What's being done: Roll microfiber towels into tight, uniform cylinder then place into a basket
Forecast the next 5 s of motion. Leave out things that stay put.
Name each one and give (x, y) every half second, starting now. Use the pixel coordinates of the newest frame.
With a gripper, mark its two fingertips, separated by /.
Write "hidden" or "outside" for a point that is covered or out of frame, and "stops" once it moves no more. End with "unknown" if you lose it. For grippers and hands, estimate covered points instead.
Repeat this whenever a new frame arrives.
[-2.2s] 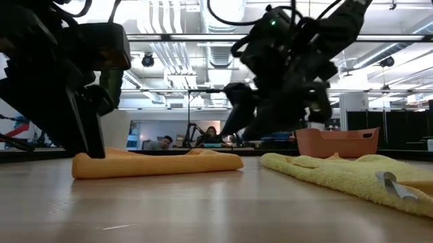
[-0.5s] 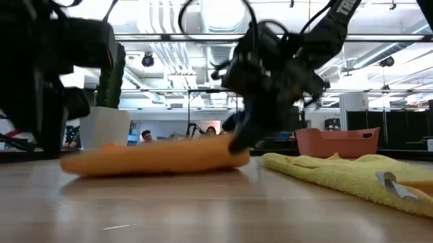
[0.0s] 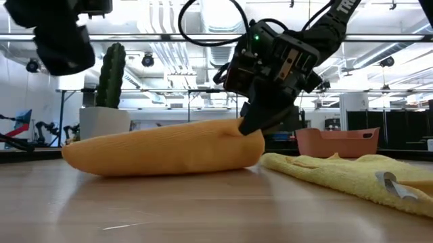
orange microfiber towel: (169, 150) (173, 144) (170, 144) (166, 146) (163, 146) (158, 145) (161, 145) (167, 145) (170, 145) stops
robot's left gripper: (88, 62)/(84, 49) (144, 111)/(146, 107) (167, 113)/(167, 108) (135, 173)/(134, 170) (126, 171)/(124, 168) (123, 170)/(120, 166) (124, 154)/(121, 149) (131, 103)/(125, 87) (98, 107)/(62, 80) (135, 101)/(130, 77) (147, 129)/(150, 112)
robot's right gripper: (241, 135)/(240, 135) (244, 121)/(244, 122) (238, 122)/(238, 123) (235, 121)/(235, 122) (240, 136)/(240, 137) (223, 131)/(223, 131) (225, 132)/(225, 133) (232, 137)/(233, 138) stops

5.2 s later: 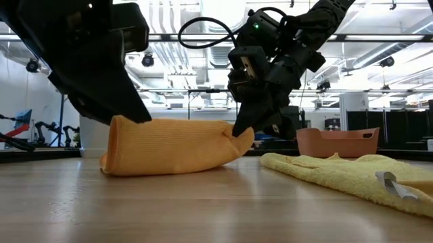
orange microfiber towel: (173, 146) (173, 147) (173, 148) (174, 146) (176, 142) (175, 136) (175, 145) (176, 149) (169, 153) (159, 157) (141, 158)
robot's left gripper: (146, 135)/(149, 121) (143, 138)/(145, 125) (131, 151)/(137, 144) (121, 154)/(121, 154) (115, 138)/(115, 138) (101, 130)/(101, 130) (98, 155)/(98, 155) (111, 158)/(111, 158) (111, 174)/(111, 174) (99, 186)/(99, 186) (41, 208)/(36, 207)
robot's right gripper: (235, 137)/(235, 138) (235, 137)/(235, 138) (235, 137)/(235, 138) (235, 137)/(235, 137) (243, 129)/(243, 130) (248, 117)/(248, 118) (241, 133)/(241, 133) (238, 144)/(239, 144) (236, 164)/(236, 165) (221, 173)/(221, 173) (222, 181)/(222, 181)

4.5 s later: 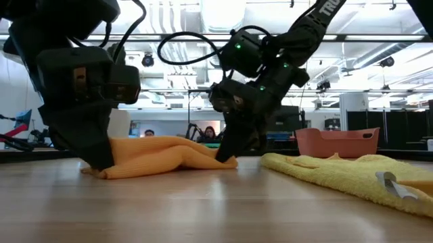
orange microfiber towel: (159, 157) (141, 158) (136, 156) (139, 155) (134, 157) (136, 160) (132, 161) (127, 160) (122, 161) (117, 162) (114, 164)
robot's left gripper: (99, 186)/(99, 186) (41, 208)/(36, 207) (7, 174)/outside (128, 38)/(124, 28) (126, 114)/(121, 112) (102, 175)/(99, 175) (91, 176)/(87, 176) (79, 176)/(72, 176) (76, 177)/(68, 176) (73, 173)/(65, 171) (67, 173)/(57, 171)
robot's right gripper: (221, 173)/(221, 173) (222, 181)/(222, 181) (224, 176)/(224, 176) (224, 164)/(225, 165) (210, 142)/(211, 143) (214, 149)/(220, 156) (209, 118)/(213, 132) (232, 70)/(222, 88) (233, 68)/(231, 71) (193, 125)/(193, 125) (208, 151)/(208, 151)

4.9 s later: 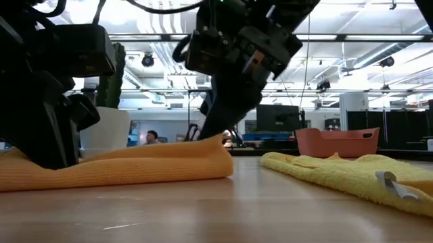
orange microfiber towel: (114, 164) (114, 162) (112, 163) (110, 164) (109, 165) (109, 167) (108, 168) (120, 167) (120, 169) (122, 169) (123, 166)
robot's left gripper: (67, 174)/(58, 171) (66, 169)/(57, 166) (67, 169)/(57, 166) (63, 169)/(53, 166) (58, 169)/(48, 166) (39, 158)/(23, 154) (74, 88)/(58, 80) (82, 124)/(9, 120) (60, 182)/outside (59, 203)/outside (45, 207)/(17, 217)
robot's right gripper: (201, 143)/(201, 143) (199, 123)/(199, 123) (199, 79)/(199, 79) (186, 139)/(186, 139) (184, 173)/(184, 173) (191, 182)/(190, 182) (197, 165)/(200, 176) (202, 151)/(206, 168) (199, 148)/(205, 165) (198, 147)/(205, 164) (199, 142)/(206, 157)

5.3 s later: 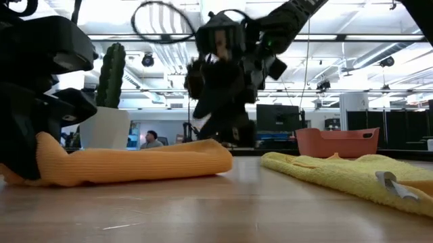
orange microfiber towel: (118, 163) (126, 157) (125, 146) (121, 142) (117, 146) (105, 146) (111, 152) (121, 159) (123, 154) (121, 148) (120, 149)
robot's left gripper: (32, 198)/(24, 200) (58, 159)/(57, 159) (76, 136)/(76, 136) (85, 131)/(85, 131) (80, 131)/(79, 130) (64, 137)/(63, 136) (15, 171)/outside (14, 178)/outside (35, 92)/(1, 56) (73, 57)/(42, 18) (79, 93)/(50, 60)
robot's right gripper: (197, 116)/(201, 130) (229, 71)/(215, 76) (247, 111)/(219, 116) (216, 155)/(198, 149) (206, 161)/(192, 155) (196, 153)/(193, 152) (204, 116)/(203, 116) (235, 153)/(235, 153) (227, 137)/(227, 138) (209, 161)/(209, 161) (195, 152)/(195, 153)

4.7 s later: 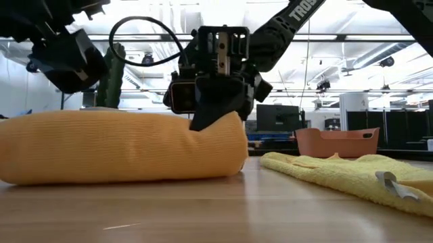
orange microfiber towel: (120, 148) (120, 150) (120, 153) (119, 155) (112, 158) (111, 159) (114, 156) (117, 154) (123, 155) (129, 156) (143, 158)
robot's left gripper: (80, 63)/(50, 23) (99, 119)/(80, 97) (98, 172)/(87, 165) (102, 169)/(94, 160) (76, 169)/(75, 169) (76, 170)/(74, 168) (88, 159)/(87, 157) (95, 154)/(94, 152) (109, 155)/(108, 153) (106, 157)/(105, 156) (92, 162)/(90, 160)
robot's right gripper: (199, 149)/(199, 150) (194, 152)/(194, 153) (194, 149)/(194, 150) (191, 151)/(192, 157) (190, 136)/(192, 161) (180, 117)/(176, 138) (171, 132)/(170, 158) (173, 156)/(176, 184) (173, 168)/(174, 191) (177, 179)/(178, 189) (179, 179)/(179, 180)

